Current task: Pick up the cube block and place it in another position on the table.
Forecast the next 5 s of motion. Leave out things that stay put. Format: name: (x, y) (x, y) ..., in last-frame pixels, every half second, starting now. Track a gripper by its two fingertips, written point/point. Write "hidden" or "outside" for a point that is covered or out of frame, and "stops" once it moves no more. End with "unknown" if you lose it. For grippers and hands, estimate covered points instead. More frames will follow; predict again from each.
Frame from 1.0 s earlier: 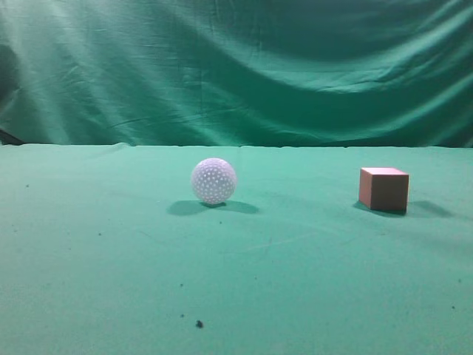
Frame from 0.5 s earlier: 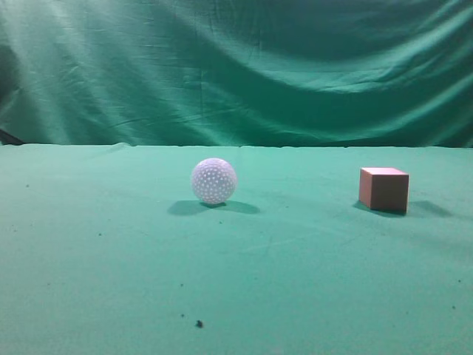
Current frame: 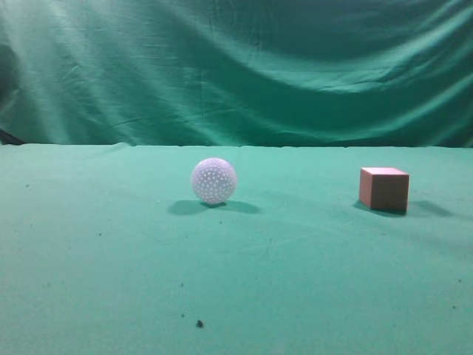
pink cube block: (384, 189) (384, 189) (384, 189) (384, 189) (384, 189) (377, 187) (382, 181) (391, 173) (400, 166) stops
black robot gripper: outside outside outside outside (364, 137)/(443, 138) (362, 176)/(409, 175) (367, 171)/(410, 170) (373, 152)/(422, 150) (380, 133)/(434, 131) outside outside

